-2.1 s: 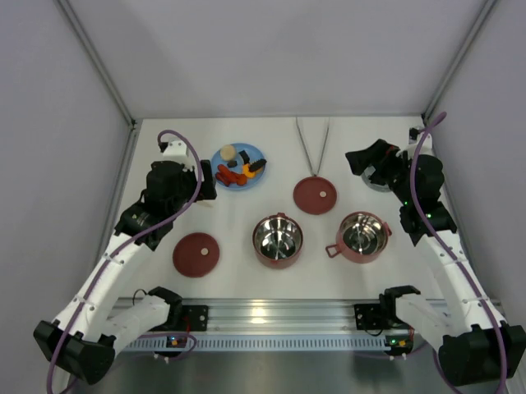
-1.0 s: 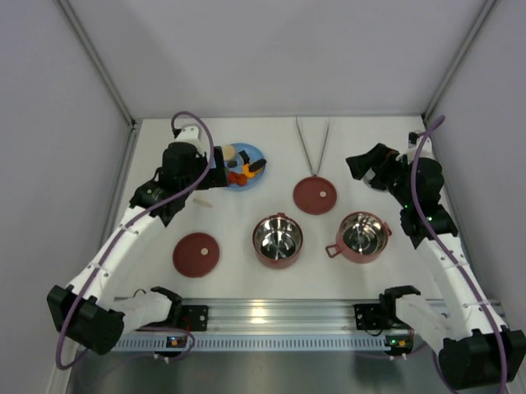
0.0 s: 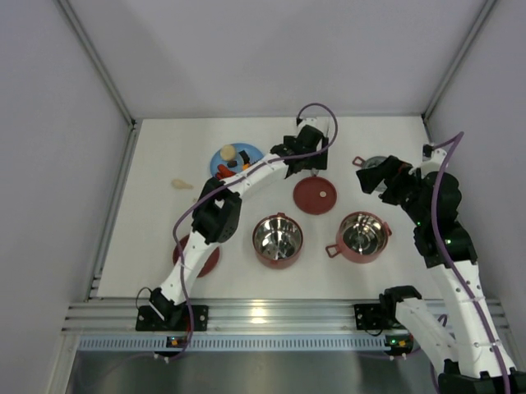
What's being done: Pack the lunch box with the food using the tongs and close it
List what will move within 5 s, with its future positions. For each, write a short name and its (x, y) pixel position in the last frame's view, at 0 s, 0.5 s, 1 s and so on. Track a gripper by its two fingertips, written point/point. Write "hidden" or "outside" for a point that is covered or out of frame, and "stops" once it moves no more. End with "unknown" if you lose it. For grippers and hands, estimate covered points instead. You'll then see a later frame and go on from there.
metal tongs: (313, 147) (313, 147) (313, 147) (313, 147) (313, 147) (310, 148) (291, 150) (285, 161) (281, 163) stops
robot's left gripper: (296, 161)/(321, 162) (304, 164)/(328, 165) (302, 162)/(327, 163) (304, 159)/(328, 159) (305, 158)/(323, 159) (300, 160)/(313, 160) (279, 158)/(291, 160) (272, 174)/(286, 177) (271, 174)/(288, 177) (269, 173)/(285, 173) (268, 171)/(287, 172)
robot's right gripper: (360, 171)/(385, 179) (362, 174)/(388, 182) (363, 174)/(389, 182) (362, 177)/(388, 185) (361, 179)/(387, 187) (360, 179)/(386, 188) (358, 181)/(382, 190) (356, 185)/(380, 194) stops

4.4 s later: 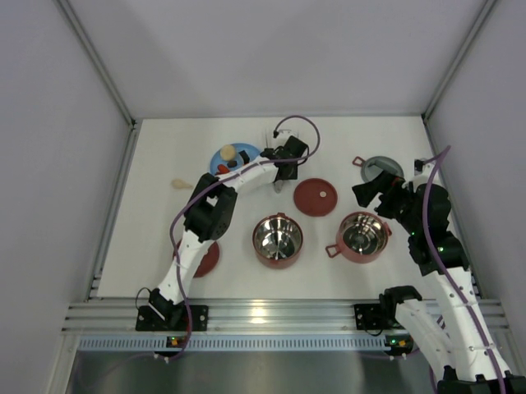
metal tongs: (280, 163) (280, 162) (280, 161) (280, 161) (281, 163) (275, 165) (265, 167) (254, 169) (248, 173) stops
robot's left gripper: (269, 174)/(286, 174) (269, 171)/(287, 172) (267, 170)/(286, 171) (269, 168)/(285, 169) (272, 170)/(282, 171) (276, 166)/(288, 168) (268, 166)/(279, 168) (249, 170)/(263, 172) (236, 185)/(252, 187) stops
robot's right gripper: (355, 186)/(380, 195) (355, 187)/(380, 195) (354, 188)/(378, 196) (353, 187)/(378, 196) (352, 190)/(376, 198) (352, 192)/(375, 200) (351, 196)/(375, 204) (352, 198)/(375, 205) (351, 201)/(373, 208) stops

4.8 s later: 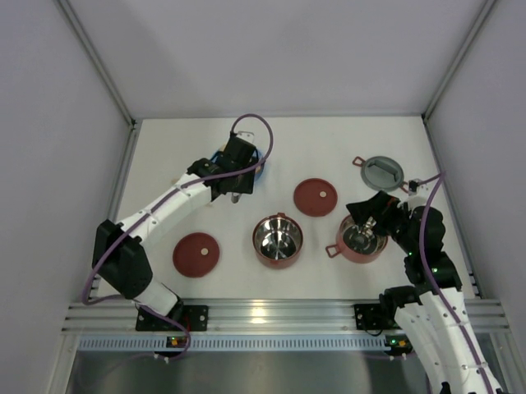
metal tongs: (244, 175) (245, 175) (245, 175) (245, 175) (242, 175) (242, 203) (239, 229) (239, 238) (239, 244) (238, 244) (233, 221)
black spiky toy sea cucumber: hidden hidden hidden hidden (254, 155) (261, 183) (263, 212) (265, 222) (267, 229) (275, 245) (275, 248)
robot's left gripper: (233, 184)/(248, 186) (236, 186)/(250, 188) (238, 187)/(248, 189) (237, 183)/(246, 184) (232, 180)/(241, 181) (226, 213)/(235, 216) (223, 237)/(230, 241) (224, 248)/(231, 252) (224, 251)/(231, 255) (224, 250)/(232, 255) (223, 238)/(231, 242)

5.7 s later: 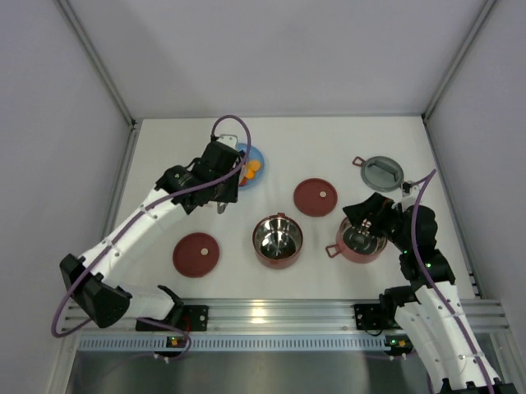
metal tongs: (233, 182) (231, 177) (227, 178) (227, 181) (226, 183) (225, 186) (226, 188) (226, 189) (225, 178) stops
robot's left gripper: (223, 191)/(235, 193) (220, 189)/(232, 190) (217, 192)/(228, 193) (218, 193)/(229, 194) (217, 195)/(228, 196) (217, 198)/(228, 198) (218, 199)/(229, 199) (220, 202)/(229, 202) (219, 190)/(227, 190) (217, 189)/(225, 189) (219, 193)/(228, 193)

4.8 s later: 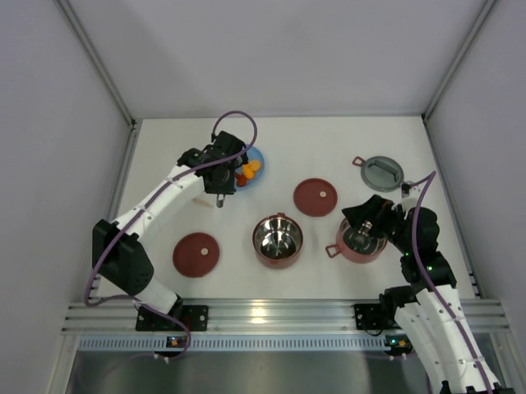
metal tongs: (225, 177) (227, 179) (229, 180) (230, 183) (229, 176) (229, 175) (234, 184) (238, 200) (238, 224) (238, 237) (239, 244)
red toy sausage: hidden hidden hidden hidden hidden hidden hidden (261, 179) (272, 206) (274, 223) (276, 233)
robot's left gripper: (218, 191)/(226, 192) (220, 193)/(229, 194) (220, 194)/(231, 195) (222, 195)/(231, 196) (222, 192)/(231, 192) (217, 186)/(226, 186) (223, 190)/(233, 191) (225, 206)/(234, 209) (226, 233)/(234, 238) (223, 244)/(230, 248) (224, 248)/(232, 252)

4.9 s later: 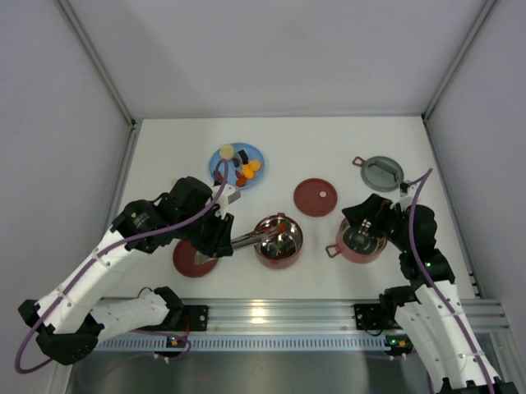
metal tongs: (238, 244) (240, 242) (236, 228) (230, 195) (224, 177) (224, 173) (223, 174) (223, 175) (225, 178) (225, 175) (224, 170)
red toy sausage: (275, 231) (277, 244) (272, 248) stops
robot's left gripper: (224, 248)/(232, 252) (224, 247)/(234, 253) (224, 233)/(233, 237) (215, 203)/(227, 205) (209, 190)/(221, 191) (213, 189)/(224, 190) (212, 192)/(224, 192) (212, 193)/(223, 194) (214, 193)/(225, 193) (216, 189)/(227, 189) (217, 189)/(225, 190)

